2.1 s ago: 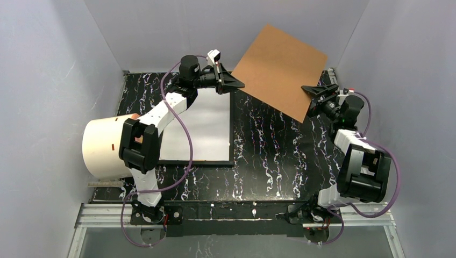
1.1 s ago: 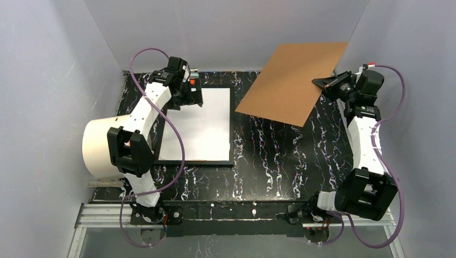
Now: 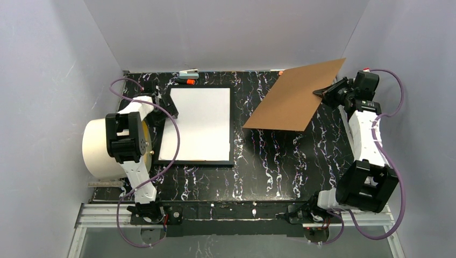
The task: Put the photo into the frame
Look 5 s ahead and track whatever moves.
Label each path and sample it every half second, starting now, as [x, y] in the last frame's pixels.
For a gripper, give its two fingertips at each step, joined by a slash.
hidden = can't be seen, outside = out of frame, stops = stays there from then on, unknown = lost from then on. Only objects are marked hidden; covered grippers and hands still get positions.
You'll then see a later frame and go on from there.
brown backing board: [294, 97] [289, 91] [266, 92] [253, 100] [240, 109] [231, 114] [228, 115] [228, 117] stops
black picture frame: [196, 125] [207, 124] [228, 122] stops
white photo sheet: [197, 125] [207, 123] [228, 122] [228, 122] [228, 122] [228, 122] [228, 122] [228, 122] [228, 122] [228, 122] hidden
robot's left gripper: [160, 125]/[177, 117] [173, 122]/[187, 114] [190, 124]/[206, 118] [180, 117]/[193, 110] [188, 122]/[193, 119] stops
robot's right gripper: [315, 92]/[315, 92] [311, 85]/[311, 85] [287, 81]/[287, 81] [260, 92]/[260, 92] [251, 97]/[251, 97] [248, 102]/[248, 102] [247, 106]/[247, 106] [244, 109]/[246, 112] [243, 109]/[250, 115] [247, 114]/[254, 119] [250, 113]/[260, 118]

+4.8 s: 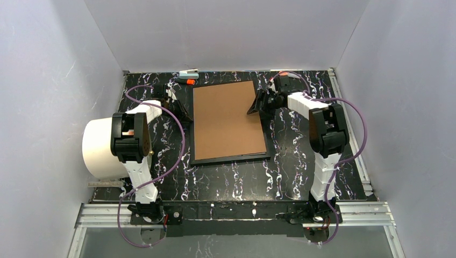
robot's left gripper: [190, 122]/[193, 120] [189, 123]/[193, 120] [189, 123]/[194, 120] [190, 124]/[195, 121] [191, 125]/[195, 122] [191, 125]/[195, 122] [191, 125]/[195, 122] [189, 125]/[194, 121] [189, 125]/[196, 119] [186, 120]/[198, 111] [185, 111]/[197, 102]
robot's right gripper: [248, 113]/[258, 118] [255, 112]/[264, 116] [255, 117]/[265, 121] [257, 123]/[261, 125] [255, 123]/[258, 125] [258, 122]/[263, 125] [256, 123]/[260, 125] [252, 119]/[259, 122] [255, 118]/[261, 120] [243, 105]/[249, 108] [242, 91]/[250, 94]

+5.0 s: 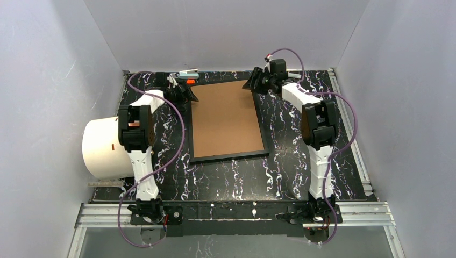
brown backing board: [226, 118] [226, 118] [227, 127] [225, 140] [235, 144] stops
black picture frame: [227, 120] [227, 120] [227, 128] [225, 142] [235, 145] stops
robot's left gripper: [185, 109]/[197, 100] [189, 99]/[199, 92] [199, 99]/[208, 94] [224, 100]/[233, 97] [222, 102]/[238, 100] [190, 115]/[210, 111] [182, 144]/[202, 139] [187, 153]/[207, 148] stops
robot's right gripper: [243, 87]/[252, 91] [249, 86]/[259, 91] [257, 102]/[265, 107] [265, 136]/[274, 142] [278, 124]/[292, 131] [277, 125]/[290, 130] [276, 128]/[287, 133] [272, 126]/[280, 130] [278, 123]/[290, 128] [281, 134]/[291, 138] [278, 133]/[287, 138]

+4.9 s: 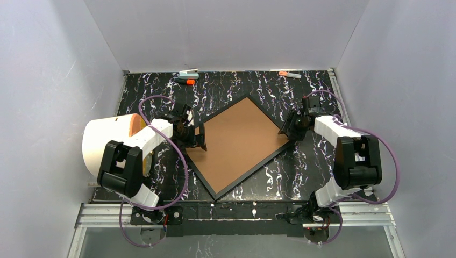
brown backing board: [235, 144] [235, 144] [235, 144] [235, 144] [239, 143] [246, 143] [251, 144] stops
black picture frame: [235, 145] [235, 145] [235, 145] [235, 145] [239, 145] [246, 145] [251, 145] stops
robot's left gripper: [188, 153]/[207, 150] [187, 153]/[206, 149] [183, 121]/[204, 119] [196, 122]/[212, 120] [201, 130]/[205, 129] [212, 156]/[215, 156] [213, 152]/[220, 150] stops
robot's right gripper: [279, 133]/[288, 138] [277, 130]/[285, 135] [277, 133]/[291, 143] [269, 143]/[281, 153] [275, 128]/[285, 137] [276, 109]/[285, 117] [272, 106]/[280, 113] [223, 154]/[226, 156] [214, 160]/[216, 161] stops

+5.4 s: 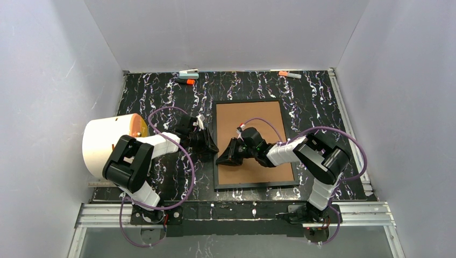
robot's right gripper: [218, 161]/[219, 161] [218, 161]/[219, 162] [220, 161]/[222, 162] [229, 155]/[232, 156] [225, 132]/[228, 134] [213, 136]/[215, 137] [213, 137]/[215, 138] [216, 135]/[217, 136] [217, 136]/[218, 137] [219, 136]/[220, 137] [224, 131]/[226, 132]

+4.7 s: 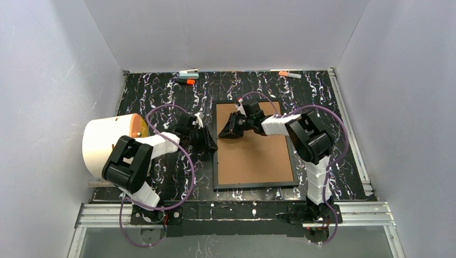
brown backing board: [254, 143] [252, 143] [252, 143] [252, 143] [252, 143] [252, 143] [252, 143] [252, 143] [252, 143] [251, 143] [244, 144]
black picture frame: [254, 144] [252, 145] [252, 145] [252, 145] [252, 145] [252, 145] [252, 145] [252, 145] [252, 145] [251, 145] [245, 145]
robot's left gripper: [212, 149]/[216, 147] [208, 144]/[214, 142] [209, 133]/[216, 130] [211, 132]/[215, 131] [211, 132]/[215, 131] [211, 132]/[215, 131] [211, 132]/[215, 131] [210, 132]/[215, 131] [209, 128]/[217, 125] [214, 122]/[222, 119] [227, 102]/[234, 99]
robot's right gripper: [220, 136]/[222, 137] [225, 117]/[228, 119] [215, 110]/[217, 111] [213, 110]/[215, 112] [215, 111]/[216, 112] [216, 111]/[217, 112] [218, 110]/[221, 112] [240, 102]/[246, 106] [280, 117]/[293, 127] [275, 128]/[287, 138] [256, 146]/[267, 157]

